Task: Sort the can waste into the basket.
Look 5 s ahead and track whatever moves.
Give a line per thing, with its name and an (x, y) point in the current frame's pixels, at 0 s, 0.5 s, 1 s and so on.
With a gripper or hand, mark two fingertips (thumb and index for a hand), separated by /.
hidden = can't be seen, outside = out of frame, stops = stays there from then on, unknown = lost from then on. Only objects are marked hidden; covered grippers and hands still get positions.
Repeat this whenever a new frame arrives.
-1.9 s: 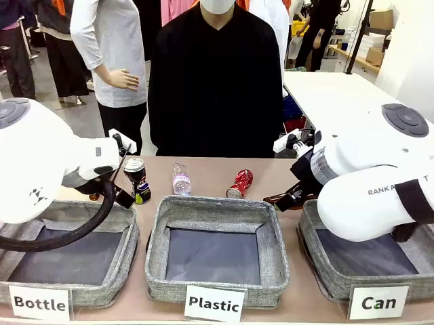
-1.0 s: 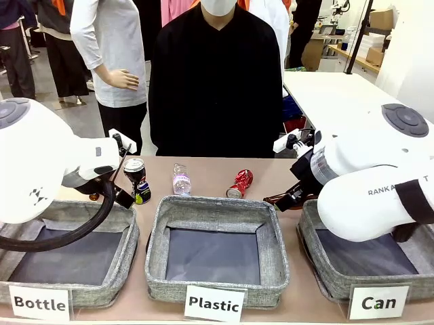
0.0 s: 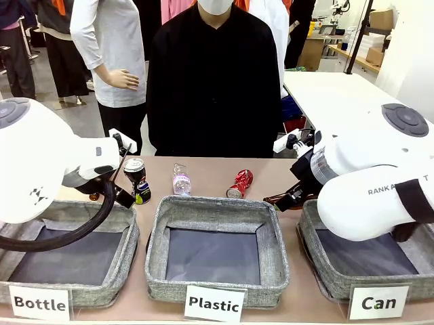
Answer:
brown glass bottle: (298, 196) (298, 196) (298, 196) (298, 196) (298, 196) (298, 196) (298, 196) (289, 181) (268, 144) (216, 146) (164, 149)
hand on the right: outside outside outside outside outside (234, 133)/(236, 139) (265, 170)/(273, 183) (276, 178)/(288, 194) (256, 146)/(271, 155) (240, 131)/(247, 140) (223, 117)/(223, 125)
robot's left gripper: (131, 206)/(107, 190) (136, 185)/(118, 175) outside/(9, 178) outside outside outside outside (54, 137)/(65, 139) (84, 164)/(83, 156) (87, 163)/(87, 155) (103, 163)/(104, 153)
robot's right gripper: (300, 190)/(277, 206) (308, 182)/(284, 183) (384, 164)/(385, 146) outside outside outside stops

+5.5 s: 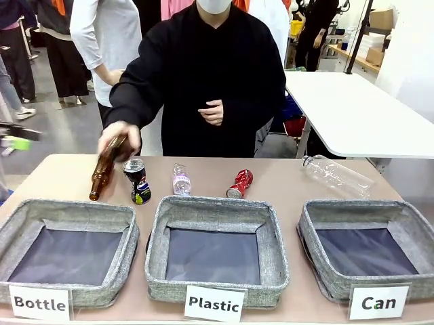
brown glass bottle: (113, 151) (87, 227) (79, 244) (68, 252) (58, 261) (49, 269) (45, 272) stops
small plastic bottle with pink label: (181, 182) (181, 182) (181, 182) (181, 182) (181, 182) (181, 182) (181, 182) (181, 182) (181, 180) (183, 171) (196, 199)
hand on the left: (134, 152)/(101, 153) (99, 215)/(70, 229) (102, 194)/(90, 209) (163, 94)/(159, 100) (182, 108)/(179, 114) (201, 122)/(199, 128) (214, 129)/(212, 135) (215, 137)/(213, 143) (199, 156)/(194, 160) (194, 160)/(185, 160) (203, 180)/(196, 185)
hand on the right: (207, 103)/(199, 110) (206, 106)/(198, 116) (202, 110)/(196, 122) (201, 122)/(196, 133) (200, 128)/(195, 139) (200, 135)/(194, 145) (211, 146)/(213, 154) outside outside outside outside
robot's left gripper: (20, 147)/(35, 137) outside outside outside (34, 162)/(31, 147) (87, 174)/(86, 155) (108, 186)/(108, 168) (121, 189)/(122, 173) (130, 192)/(132, 177) (116, 182)/(118, 168) (56, 154)/(58, 138)

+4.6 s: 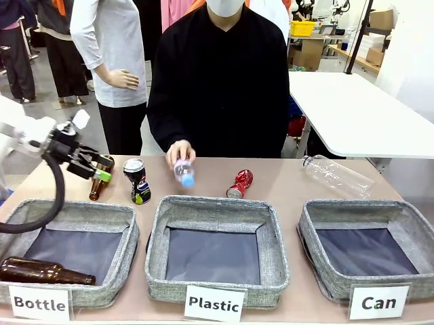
small plastic bottle with pink label: (183, 169) (199, 206) (200, 250) stops
hand on the left: (193, 161)/(183, 160) (206, 185)/(199, 191) (210, 242)/(192, 245) (214, 170)/(207, 177) outside outside outside outside outside outside outside
robot's left gripper: (111, 179)/(113, 165) (40, 151)/(42, 135) outside (22, 152)/(21, 137) (87, 163)/(86, 150) (112, 177)/(111, 164) (119, 187)/(118, 172) (132, 188)/(130, 173) (140, 192)/(140, 177) (149, 187)/(150, 183) (149, 185)/(150, 183)

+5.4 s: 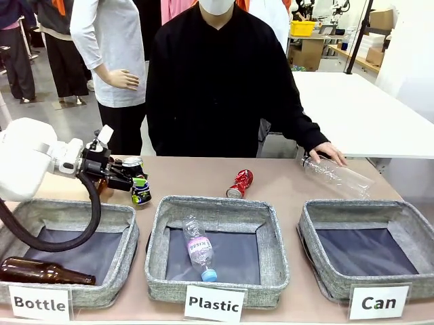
small plastic bottle with pink label: (199, 248) (199, 248) (196, 249) (194, 249) (189, 250) (178, 253) stops
large clear plastic bottle: (339, 177) (334, 177) (289, 200) (243, 222) (205, 238) (214, 249) (222, 250) stops
dented black Pepsi can: (137, 180) (75, 148) (73, 163) (72, 177) (89, 188) (90, 181) (42, 164) (105, 163) (244, 183) (285, 185) (326, 188)
hand on the right: (318, 162)/(341, 165) (309, 167)/(337, 166) (274, 188)/(297, 192) (239, 209)/(257, 219) (213, 230)/(227, 243) (230, 195)/(231, 212) (238, 118)/(238, 123) outside outside outside outside
robot's left gripper: (148, 184)/(148, 178) (94, 155)/(97, 147) (3, 222)/(17, 208) outside/(14, 215) (101, 203)/(109, 188) (106, 195)/(110, 182) (46, 174)/(49, 162) (122, 166)/(123, 156) (286, 206)/(280, 188) (377, 232)/(374, 211) (383, 225)/(380, 204)

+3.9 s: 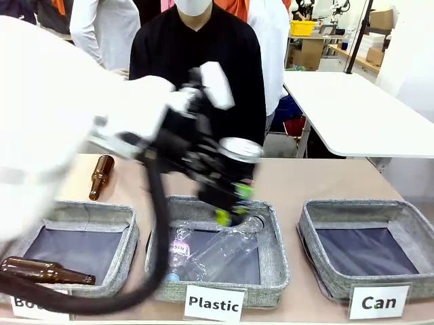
brown glass bottle: (102, 177) (102, 177) (102, 177) (102, 177) (102, 177) (102, 177) (102, 177) (100, 165) (93, 153) (83, 184) (87, 231)
dented black Pepsi can: (236, 182) (277, 185) (318, 187) (359, 190) (389, 198) (363, 227) (350, 235) stops
hand on the left: outside outside outside outside outside outside (113, 179)/(90, 178) (111, 168)/(87, 167) (105, 156)/(79, 156) (91, 183)/(70, 186) (93, 210)/(80, 219)
robot's left gripper: (252, 194)/(247, 179) (373, 236)/(369, 214) (384, 222)/(381, 202) (397, 209)/(394, 190) (397, 211)/(387, 174) (404, 211)/(394, 174) (404, 208)/(392, 170) (392, 206)/(366, 175) (393, 154)/(354, 146) (220, 106)/(209, 120) (259, 168)/(244, 171)

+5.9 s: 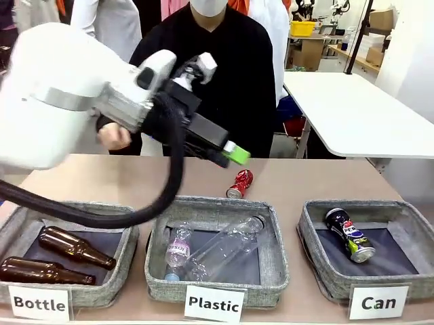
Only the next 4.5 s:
robot's left gripper: (246, 160)/(232, 163) (115, 123)/(116, 140) (42, 136)/(52, 160) stops
robot's right gripper: outside (406, 203)/(430, 165) (361, 180)/(377, 140) (360, 180)/(376, 140) (360, 180)/(377, 140) (360, 180)/(377, 140) (328, 163)/(315, 122) (291, 155)/(259, 131) (272, 160)/(242, 147) (265, 176)/(235, 170)

